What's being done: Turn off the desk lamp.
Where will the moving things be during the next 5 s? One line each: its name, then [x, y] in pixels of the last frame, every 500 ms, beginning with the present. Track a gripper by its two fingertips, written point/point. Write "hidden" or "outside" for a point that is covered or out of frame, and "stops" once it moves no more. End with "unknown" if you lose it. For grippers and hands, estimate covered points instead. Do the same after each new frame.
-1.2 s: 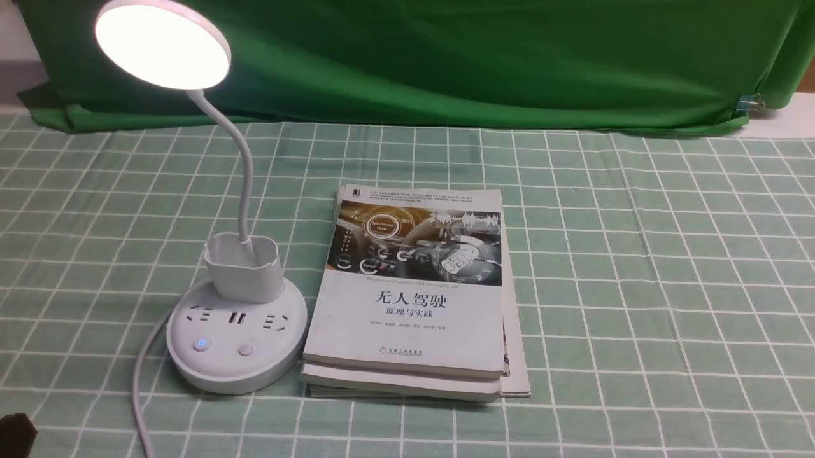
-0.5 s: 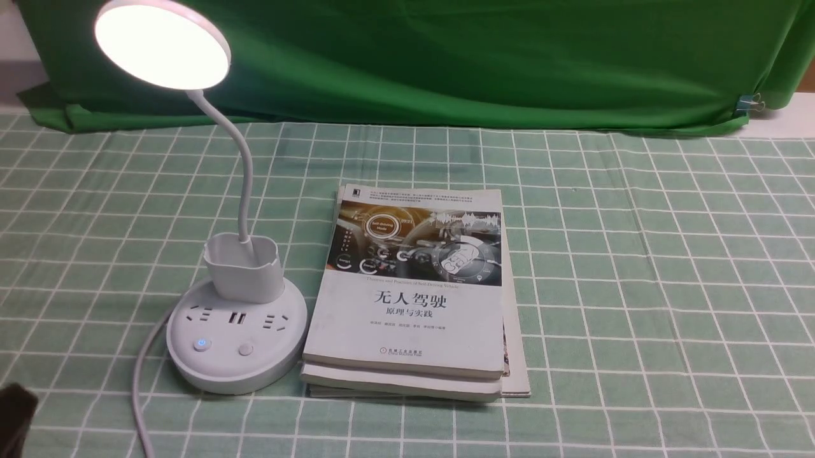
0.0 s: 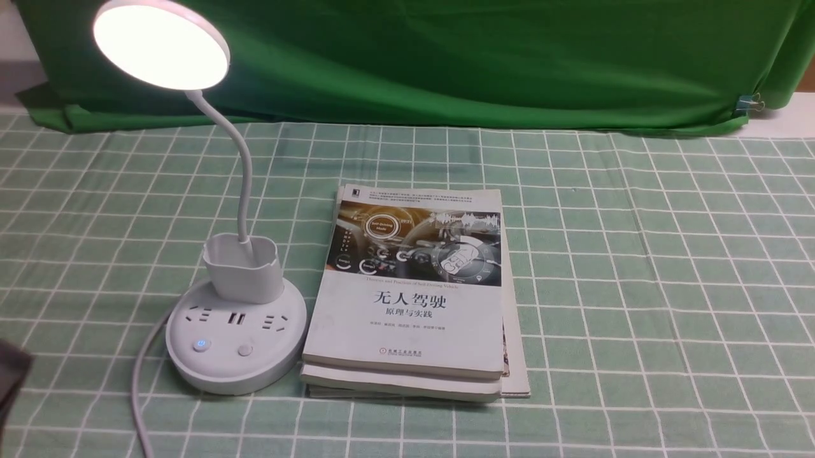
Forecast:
robot's left gripper: outside [151, 372]/[151, 372] [243, 355]/[243, 355] [238, 341]/[238, 341] [251, 340]/[251, 340] [254, 344]/[254, 344] [246, 325]/[246, 325] [247, 354]/[247, 354] [245, 324]/[245, 324] [248, 338]/[248, 338] [209, 331]/[209, 331]

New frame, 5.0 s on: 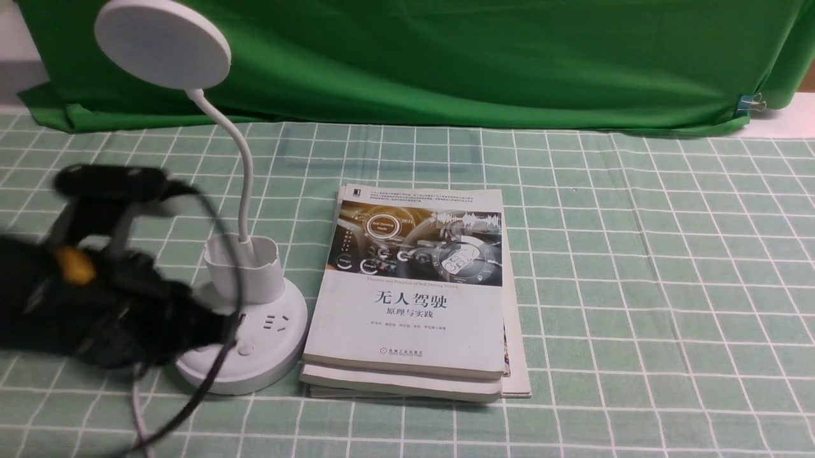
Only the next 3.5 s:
robot's left gripper: [209, 331]/[209, 331] [112, 366]/[112, 366] [101, 375]/[101, 375] [60, 382]/[60, 382] [12, 429]/[12, 429] [16, 435]/[16, 435] stops

